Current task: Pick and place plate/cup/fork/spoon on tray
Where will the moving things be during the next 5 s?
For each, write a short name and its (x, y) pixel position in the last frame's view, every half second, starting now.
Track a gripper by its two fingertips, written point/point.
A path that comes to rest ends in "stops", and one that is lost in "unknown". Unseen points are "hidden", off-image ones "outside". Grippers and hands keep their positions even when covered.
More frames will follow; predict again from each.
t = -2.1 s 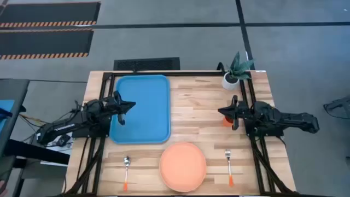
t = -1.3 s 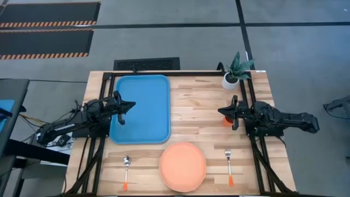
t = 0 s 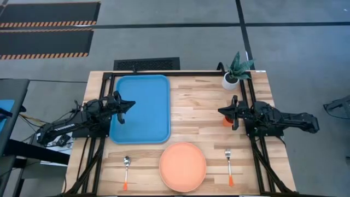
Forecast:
blue tray: (141, 108) (141, 108) (141, 108) (141, 108) (141, 108) (141, 108) (141, 108) (142, 109) (145, 110) (148, 110) (149, 110)
robot's left gripper: (136, 102)/(136, 102) (141, 104)/(141, 104) (128, 96)/(128, 96) (117, 96)/(120, 97) (112, 97)/(118, 99) (121, 86)/(126, 87) (117, 87)/(121, 88) (119, 87)/(124, 89) (132, 90)/(132, 90) (139, 80)/(139, 80) (123, 90)/(127, 92)

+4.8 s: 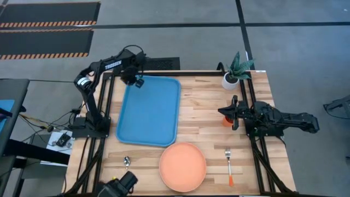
blue tray: (149, 110) (149, 110) (149, 109) (145, 104) (145, 97) (148, 92) (160, 100) (167, 105) (170, 108) (169, 110) (171, 110)
robot's left gripper: (127, 85)/(128, 86) (122, 95)/(127, 98) (125, 96)/(127, 97) (123, 86)/(125, 87) (129, 70)/(130, 71) (145, 61)/(145, 62) (165, 70)/(165, 71) (177, 79)/(177, 79) (180, 78)/(180, 79) (181, 81)/(181, 82) (183, 83)/(183, 84)

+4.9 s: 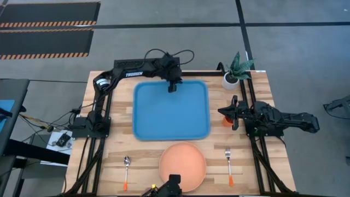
blue tray: (171, 110) (171, 112) (171, 114) (168, 115) (166, 115) (162, 117) stops
robot's left gripper: (182, 82)/(182, 82) (183, 84)/(183, 85) (182, 85)/(182, 87) (181, 87)/(181, 88) (175, 87)/(175, 88) (171, 89)/(171, 90) (171, 88)/(171, 90) (169, 86)/(169, 86) (148, 91)/(148, 91) (116, 99)/(116, 99) (117, 97)/(117, 97)

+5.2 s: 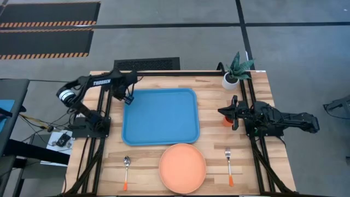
robot's left gripper: (118, 99)/(118, 99) (120, 105)/(120, 105) (125, 102)/(125, 102) (128, 102)/(128, 102) (127, 107)/(127, 107) (137, 103)/(137, 103) (134, 109)/(134, 109) (149, 110)/(149, 110) stops
robot's right gripper: (218, 111)/(218, 109) (218, 111)/(218, 109) (218, 111)/(218, 109) (218, 111)/(218, 109) (218, 111)/(218, 109) (218, 111)/(218, 109) (219, 109)/(219, 107) (216, 113)/(216, 112) (204, 131)/(205, 127) (190, 147)/(192, 140) (190, 149)/(191, 144)

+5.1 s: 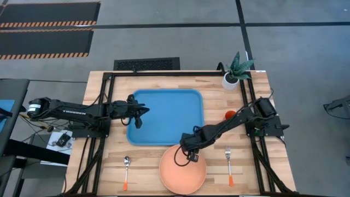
peach plate: (183, 169) (185, 170) (181, 169) (173, 144) (165, 120) (164, 115) (161, 116) (158, 118) stops
robot's left gripper: (150, 109)/(150, 109) (150, 110)/(150, 110) (150, 110)/(150, 110) (146, 105)/(146, 105) (145, 105)/(145, 105) (145, 106)/(145, 106) (145, 106)/(145, 106) (144, 107)/(144, 107) (144, 110)/(144, 110) (135, 108)/(135, 108) (126, 110)/(126, 110)
robot's right gripper: (190, 149)/(191, 145) (190, 148)/(191, 147) (185, 144)/(185, 143) (177, 107)/(178, 106) (175, 100)/(175, 100) (175, 99)/(176, 98) (172, 100)/(172, 100) (169, 102)/(170, 101) (174, 101)/(175, 99) (191, 107)/(191, 107) (199, 109)/(199, 108)

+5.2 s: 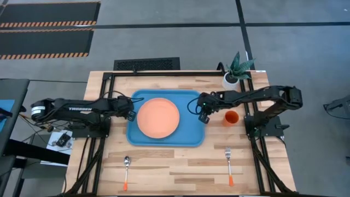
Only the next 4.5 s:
blue tray: (166, 117) (169, 118) (172, 119) stops
peach plate: (158, 118) (161, 119) (164, 119) stops
robot's left gripper: (127, 111)/(127, 111) (131, 114)/(132, 114) (134, 118)/(134, 118) (135, 120)/(135, 120) (134, 120)/(134, 120) (133, 119)/(134, 119) (139, 113)/(139, 113) (140, 112)/(140, 112) stops
robot's right gripper: (202, 110)/(202, 110) (209, 110)/(209, 110) (211, 112)/(211, 111) (211, 113)/(211, 113) (210, 116)/(210, 115) (210, 115)/(210, 115) (212, 114)/(213, 112) (228, 124)/(232, 118) (235, 122)/(239, 117) (235, 120)/(236, 120)

